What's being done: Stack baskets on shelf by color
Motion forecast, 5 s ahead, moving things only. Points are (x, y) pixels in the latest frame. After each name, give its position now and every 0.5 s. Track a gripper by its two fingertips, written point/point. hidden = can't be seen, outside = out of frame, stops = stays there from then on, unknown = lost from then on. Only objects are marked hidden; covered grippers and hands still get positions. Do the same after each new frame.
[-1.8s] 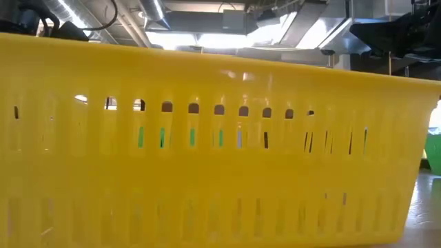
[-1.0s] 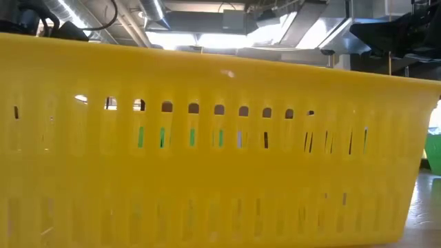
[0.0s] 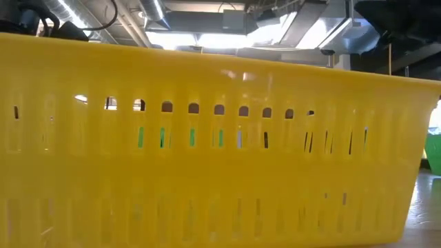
robot's left gripper: (122, 77)/(122, 77) (122, 77)/(122, 77) (122, 77)/(122, 77) (122, 77)/(122, 77) (122, 77)/(122, 77) (122, 77)/(122, 77) (122, 77)/(122, 77) (122, 77)/(122, 77) (122, 56)/(122, 56) (123, 60)/(123, 60) (132, 50)/(132, 50)
robot's right gripper: (355, 5)/(355, 6) (324, 12)/(324, 12) (364, 36)/(364, 36) (372, 42)/(376, 44) (356, 67)/(365, 68) (349, 110)/(354, 113) (359, 135)/(364, 135) (360, 144)/(365, 143) (357, 152)/(358, 151) (377, 125)/(377, 125) (356, 80)/(356, 80)

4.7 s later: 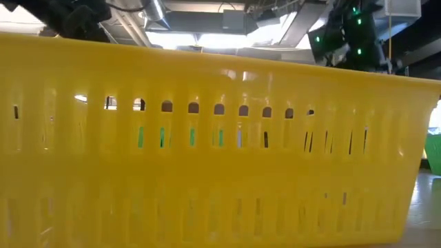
robot's left gripper: (127, 59)/(127, 59) (136, 42)/(136, 42) (136, 41)/(136, 41) (136, 40)/(136, 40) (136, 40)/(136, 40) (135, 41)/(135, 41) (117, 47)/(117, 46) (103, 66)/(101, 63) (116, 76)/(115, 72) (111, 92)/(113, 86) (91, 100)/(97, 95)
robot's right gripper: (382, 108)/(382, 108) (336, 63)/(336, 63) (283, 65)/(283, 65) (283, 91)/(283, 91) (282, 89)/(280, 89) (264, 50)/(263, 50) outside/(261, 2) outside outside stops

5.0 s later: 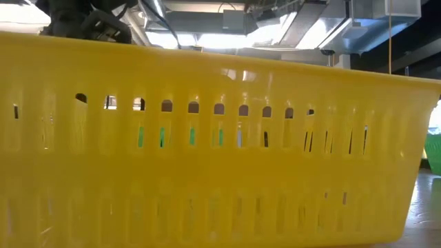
small yellow basket: hidden hidden hidden hidden hidden (79, 130) (88, 95) (131, 33) (191, 47) hidden hidden
robot's left gripper: (91, 100)/(97, 95) (93, 107)/(99, 101) (85, 111)/(90, 106) (85, 124)/(91, 121) (91, 129)/(95, 126) (87, 122)/(87, 122) (89, 47)/(89, 47) (127, 20)/(127, 20) (171, 41)/(171, 41) (182, 75)/(182, 75) (189, 81)/(187, 82)

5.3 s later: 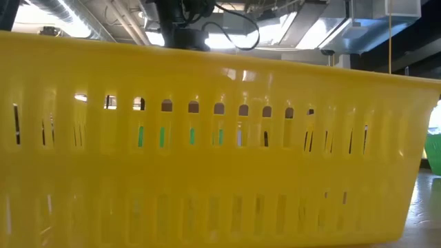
robot's left gripper: (190, 80)/(187, 81) (190, 72)/(188, 73) (184, 30)/(183, 31) outside stops
robot's right gripper: outside outside outside (195, 39)/(197, 43) (191, 82)/(195, 84) (199, 88)/(203, 90) (207, 93)/(211, 93) (207, 92)/(211, 93) (206, 90)/(210, 92) (203, 80)/(206, 81) (167, 55)/(169, 59)

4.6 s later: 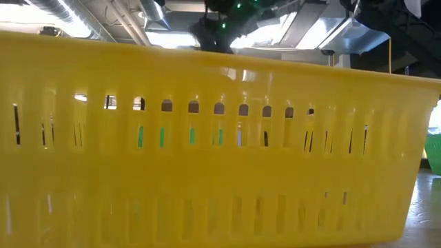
robot's left gripper: outside outside outside outside outside outside outside outside outside (165, 0)/outside (138, 20)/(140, 18)
robot's right gripper: (198, 69)/(202, 71) (166, 65)/(168, 68) (181, 82)/(185, 83) (189, 85)/(193, 85) (199, 85)/(203, 84) (195, 74)/(199, 73) (184, 84)/(188, 84) (195, 87)/(199, 86) (206, 90)/(210, 88) (203, 64)/(206, 63) (212, 25)/(212, 28)

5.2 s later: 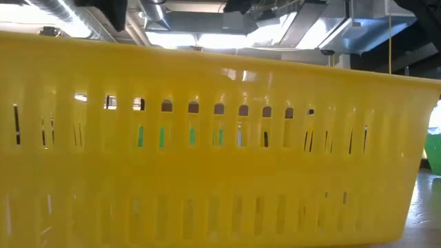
small black basket: hidden hidden hidden hidden hidden hidden hidden hidden hidden (135, 54) (169, 39)
robot's left gripper: (124, 26)/(126, 24) (107, 67)/(111, 67) (105, 77)/(106, 77) (107, 91)/(111, 91) (103, 106)/(104, 105) (99, 124)/(101, 124) (93, 133)/(95, 133) (92, 138)/(92, 138) (94, 97)/(94, 97) (134, 37)/(134, 37) (174, 31)/(174, 31)
robot's right gripper: (228, 8)/(226, 11) outside outside outside outside outside outside outside outside stops

